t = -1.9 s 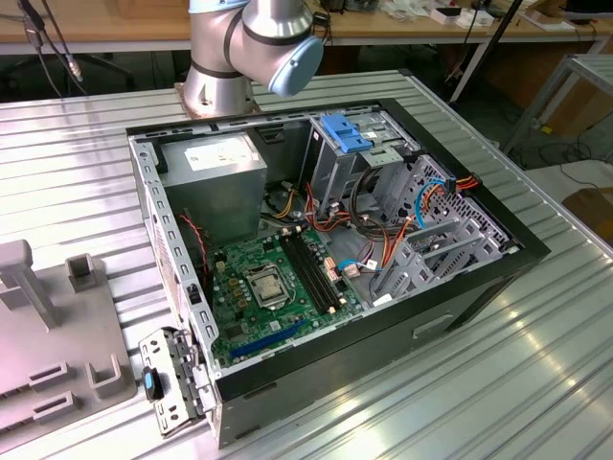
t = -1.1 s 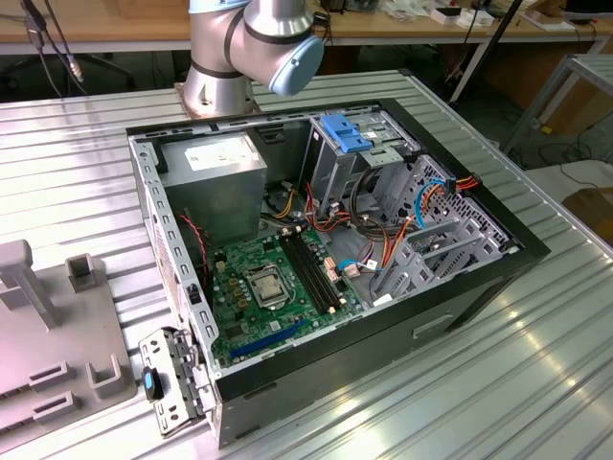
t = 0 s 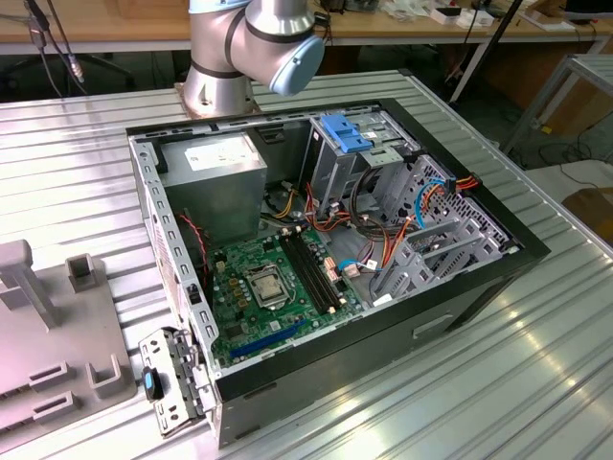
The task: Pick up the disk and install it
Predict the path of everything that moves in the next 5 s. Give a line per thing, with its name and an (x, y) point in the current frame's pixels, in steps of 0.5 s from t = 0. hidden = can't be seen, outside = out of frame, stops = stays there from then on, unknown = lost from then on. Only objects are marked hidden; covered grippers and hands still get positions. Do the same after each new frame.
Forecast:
hard disk in blue caddy: hidden hidden hidden hidden (3, 68) (7, 65) (11, 61) (16, 59) (22, 57) (29, 56) (37, 55)

